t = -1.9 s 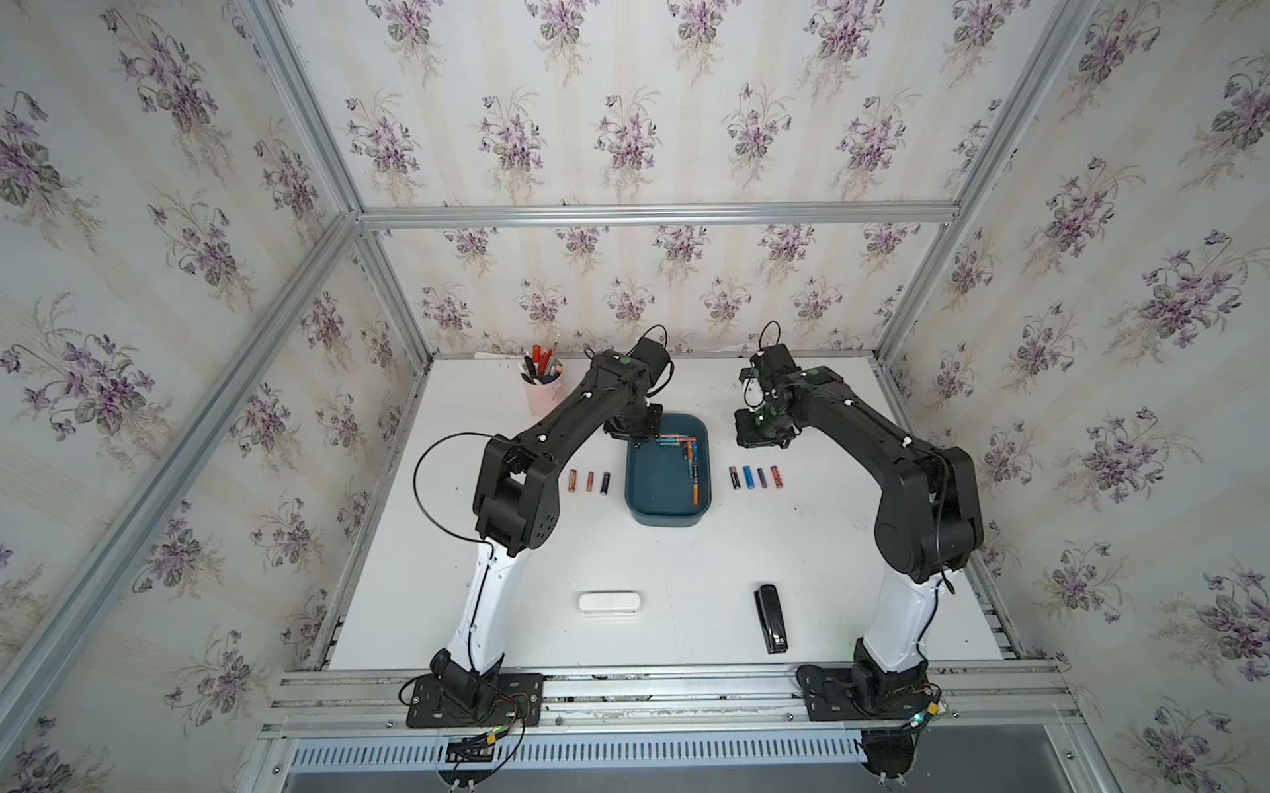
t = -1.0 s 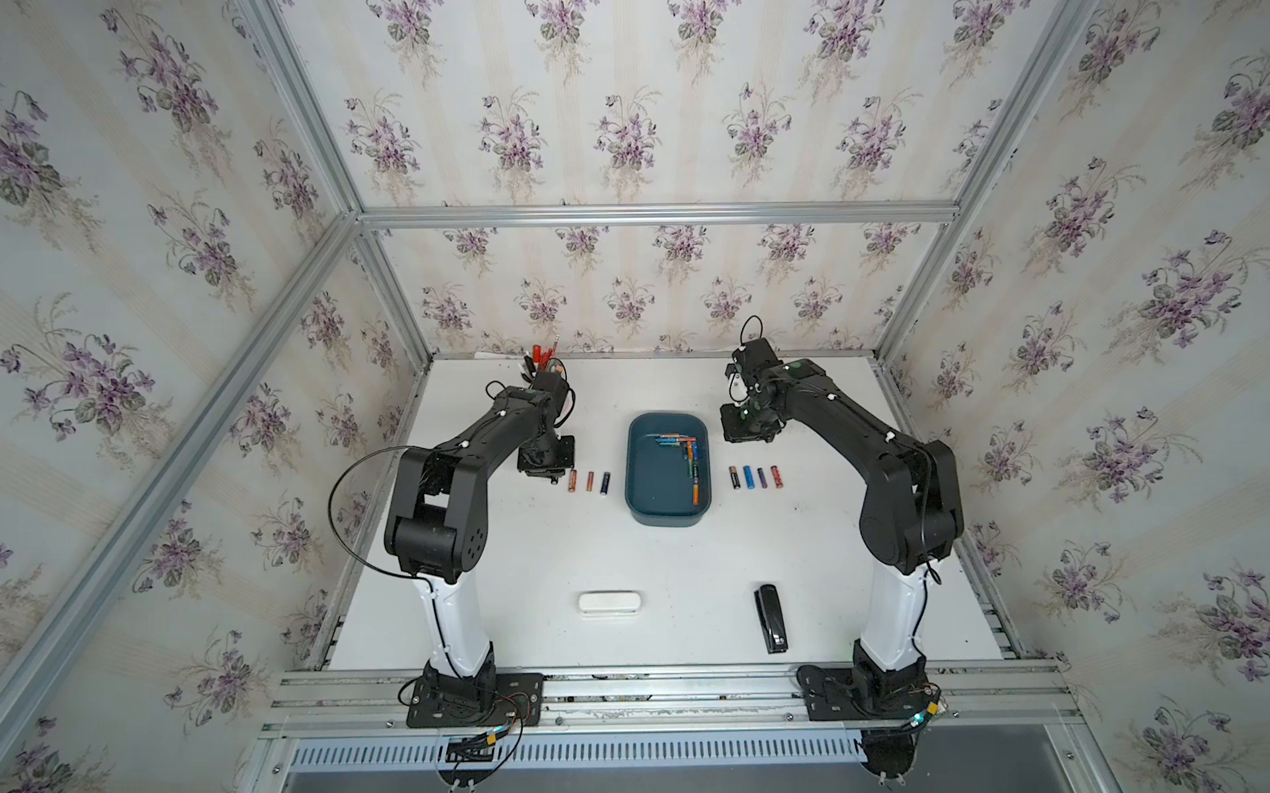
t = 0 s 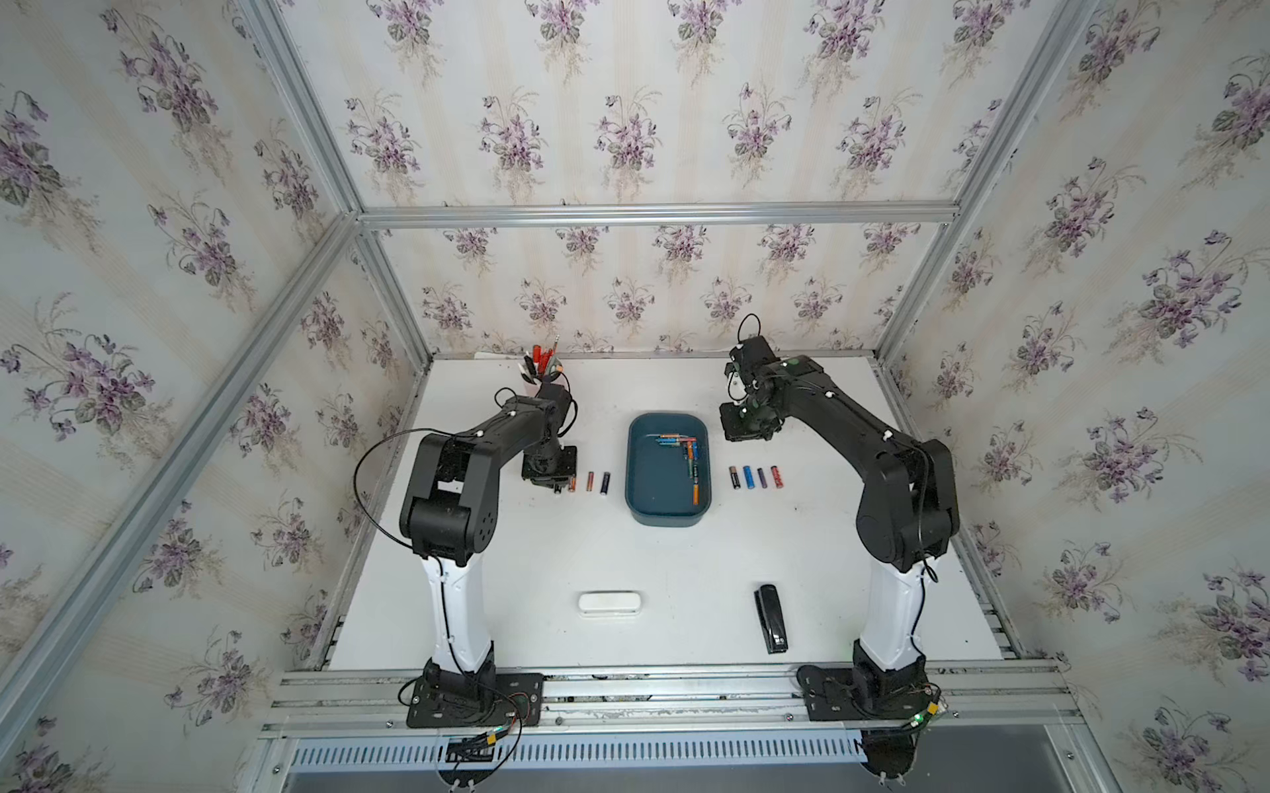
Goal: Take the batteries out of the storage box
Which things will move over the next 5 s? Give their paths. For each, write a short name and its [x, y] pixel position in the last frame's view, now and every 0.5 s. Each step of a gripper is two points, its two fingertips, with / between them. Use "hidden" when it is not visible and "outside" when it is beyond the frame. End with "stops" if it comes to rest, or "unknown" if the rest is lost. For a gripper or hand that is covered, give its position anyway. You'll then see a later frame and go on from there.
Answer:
green battery: [683, 448] [683, 448] [683, 448] hidden hidden hidden hidden hidden [756, 440] [785, 462] [793, 473]
robot's right gripper: [727, 437]/[739, 435] [722, 433]/[734, 432] [681, 439]/[694, 437] [680, 463]/[693, 460] [682, 470]/[694, 468] [681, 472]/[689, 470] [678, 473]/[683, 472] [674, 457]/[679, 457] [729, 431]/[733, 431] [789, 465]/[794, 465] [793, 476]/[798, 476]

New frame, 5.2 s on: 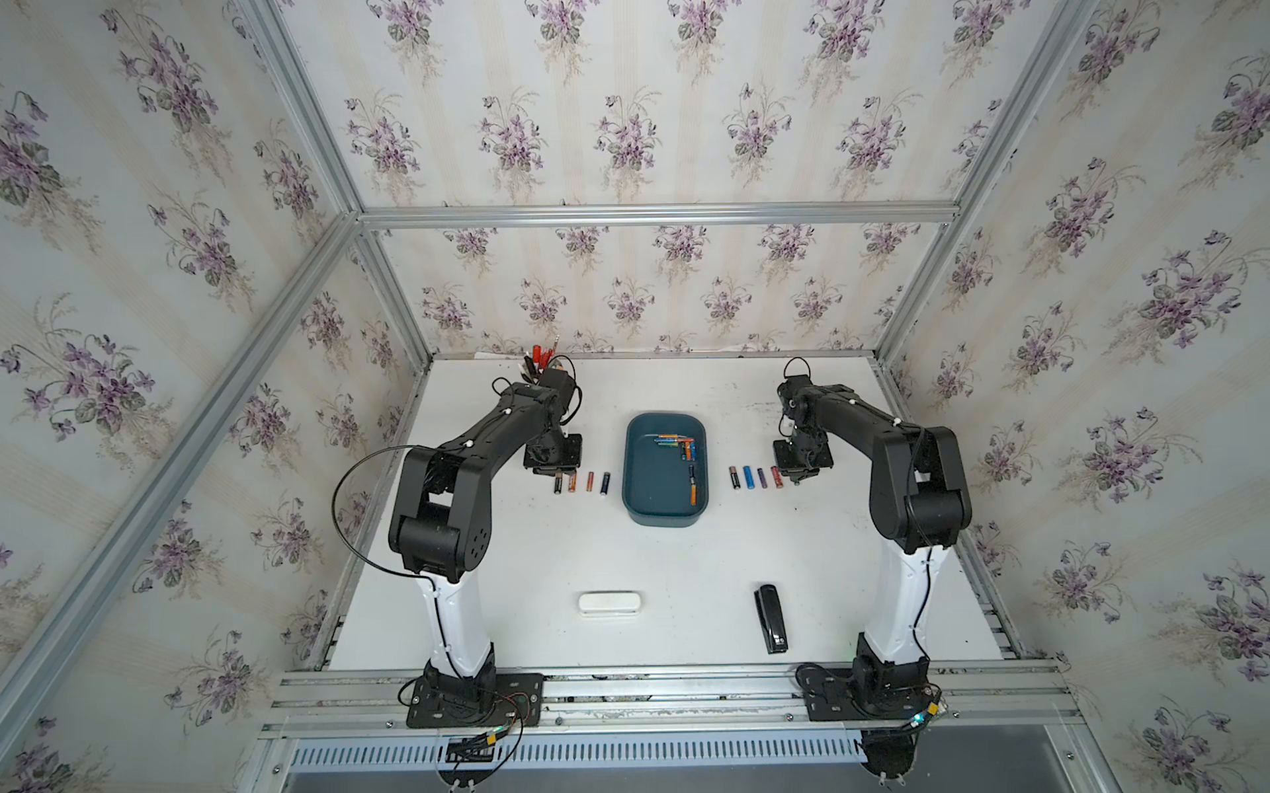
robot's left gripper: [556, 474]/[572, 473] [556, 475]/[573, 474] [557, 471]/[573, 470] [574, 454]/[593, 455] [639, 454]/[662, 458] [673, 469]/[696, 473] [677, 478]/[698, 482] [673, 479]/[685, 484] [671, 477]/[686, 482] [678, 471]/[693, 475] [685, 469]/[694, 471]
robot's right gripper: [794, 478]/[798, 478] [792, 481]/[798, 480] [790, 479]/[799, 479] [790, 465]/[800, 464] [782, 453]/[793, 453] stops

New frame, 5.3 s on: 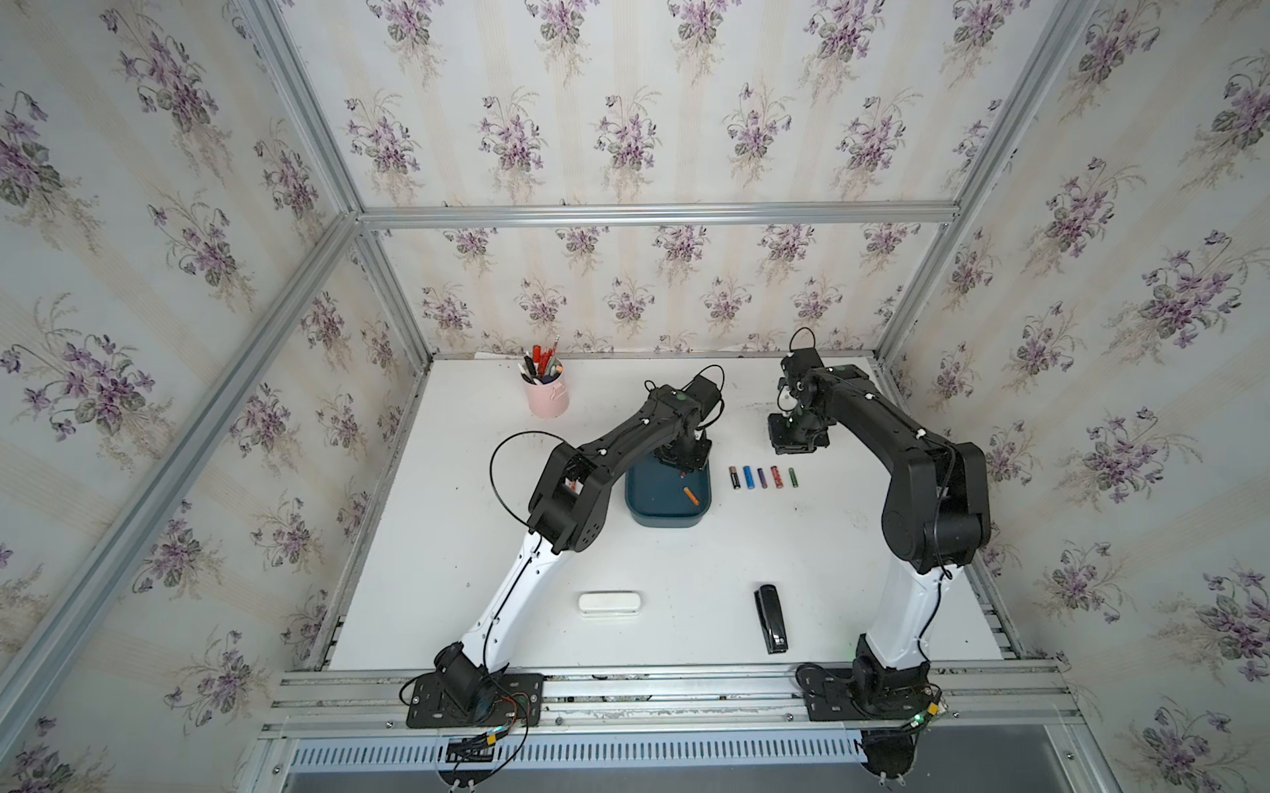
dark gray battery: [683, 472] [677, 468] [651, 459] [592, 461] [544, 472] [541, 481] stops
robot's left gripper: [685, 468]/[691, 470] [681, 469]/[685, 470] [661, 458]/[665, 459] [588, 451]/[593, 451] [542, 470]/[547, 469] [543, 478]/[547, 478] stops
robot's right gripper: [778, 451]/[788, 451] [778, 454]/[788, 454] [775, 454]/[785, 454] [772, 455]/[782, 455] [770, 453]/[780, 453] [770, 452]/[780, 452] [768, 451]/[778, 451] [767, 452]/[777, 452] [758, 444]/[768, 444] [689, 462]/[698, 460] [684, 489]/[693, 485]

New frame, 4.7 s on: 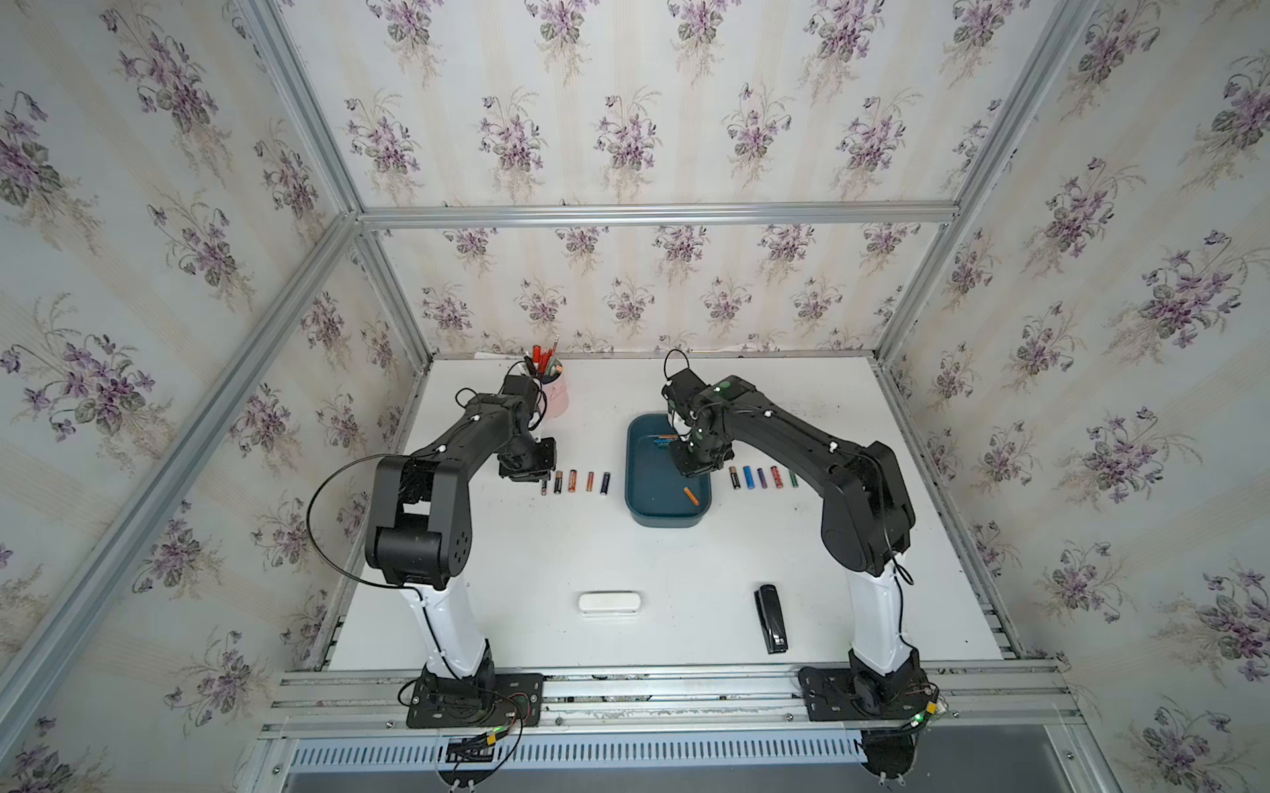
orange battery: [690, 496] [690, 496] [690, 497] [680, 489] [689, 463] [744, 447] [796, 461] [812, 474] stops
robot's right gripper: [686, 475]/[696, 472] [683, 490]/[692, 486] [686, 496]/[694, 492] [678, 488]/[682, 487] [674, 461]/[678, 459] [744, 435]/[748, 435] [806, 461]/[810, 461] stops

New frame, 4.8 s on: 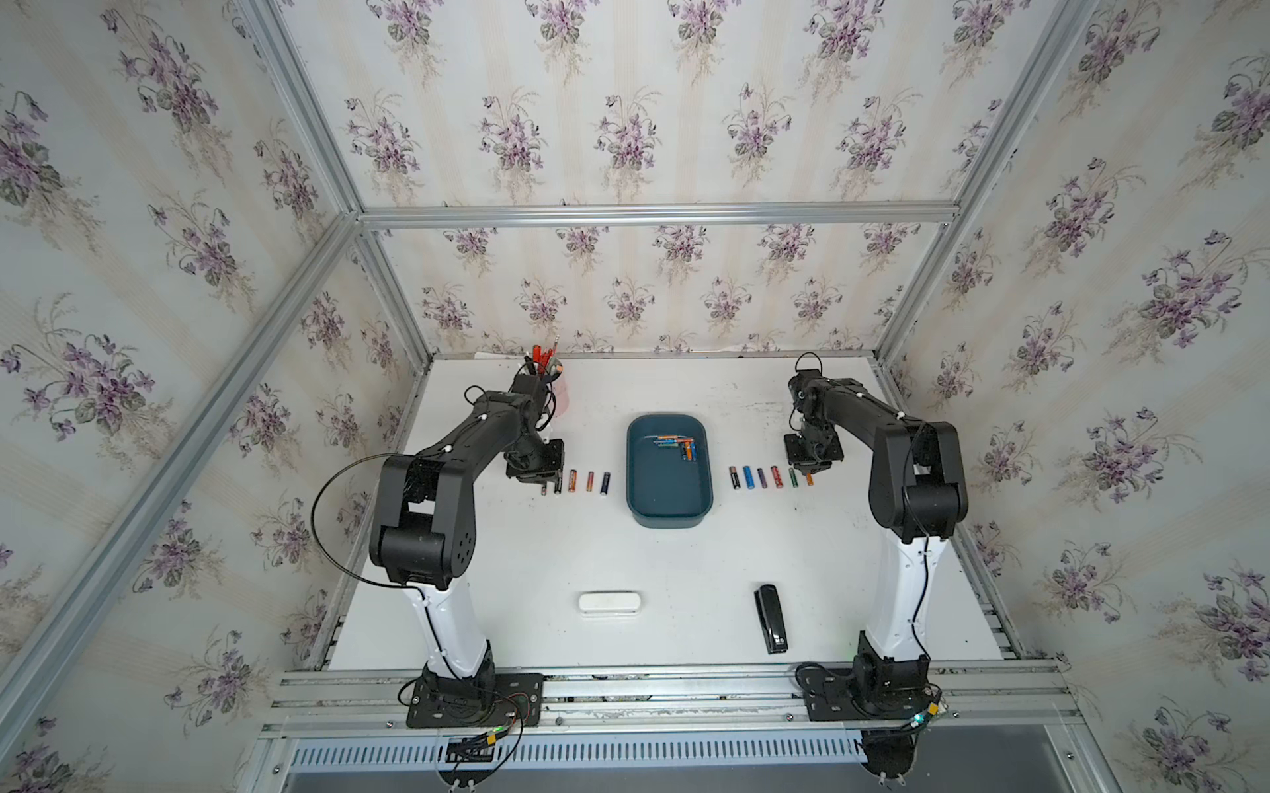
robot's left gripper: [546, 482]/[557, 481] [546, 477]/[558, 476] [549, 471]/[564, 470] [574, 459]/[595, 458] [636, 434]/[659, 437] [663, 445]/[684, 449] [671, 445]/[689, 448] [672, 450]/[687, 453] stops
robot's right gripper: [804, 472]/[812, 472] [805, 468]/[813, 468] [804, 463]/[813, 463] [801, 455]/[811, 455] [791, 451]/[802, 451] stops

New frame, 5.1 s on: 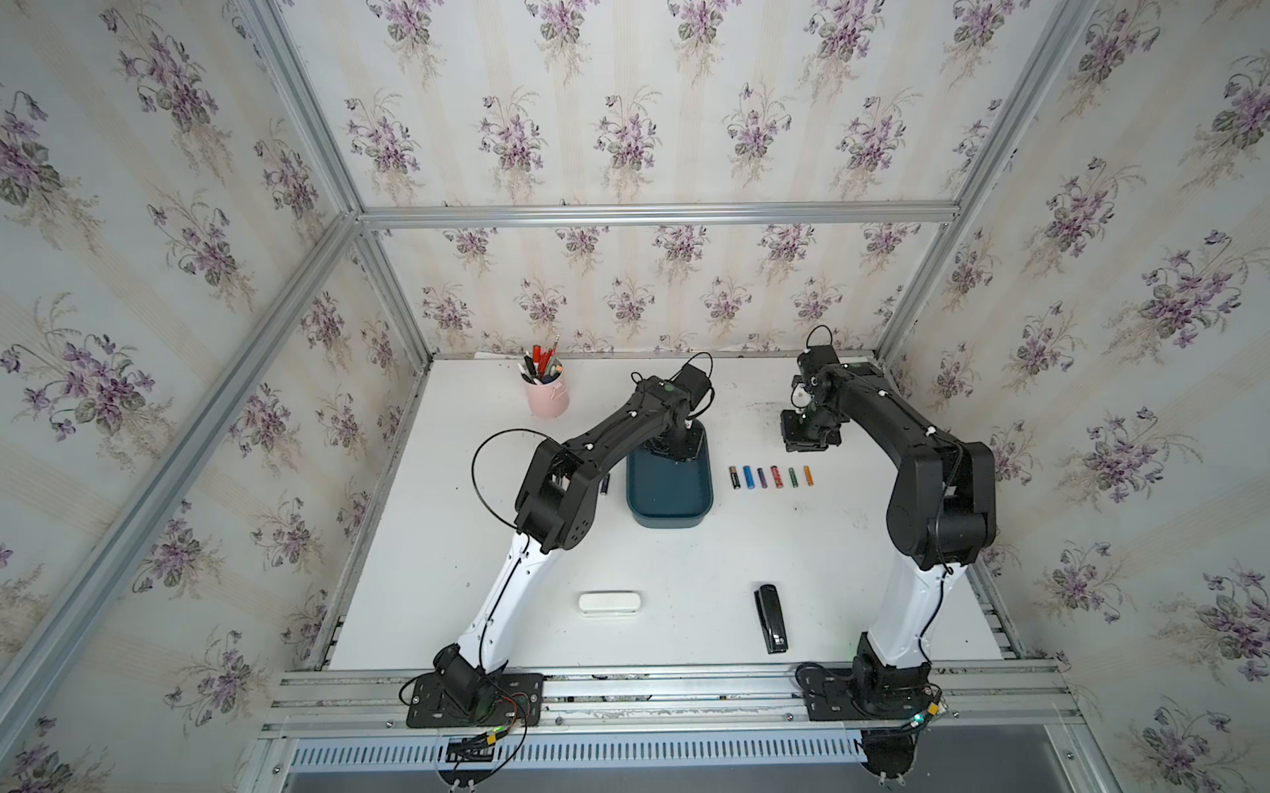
robot's left gripper: [677, 456]/[682, 457] [665, 454]/[671, 455] [653, 450]/[659, 450] [618, 451]/[624, 450] [535, 467]/[542, 465] [523, 484]/[530, 483] [525, 490]/[532, 489] [526, 489]/[534, 487] [523, 480]/[534, 478] [541, 451]/[562, 450] [602, 448]/[625, 449]

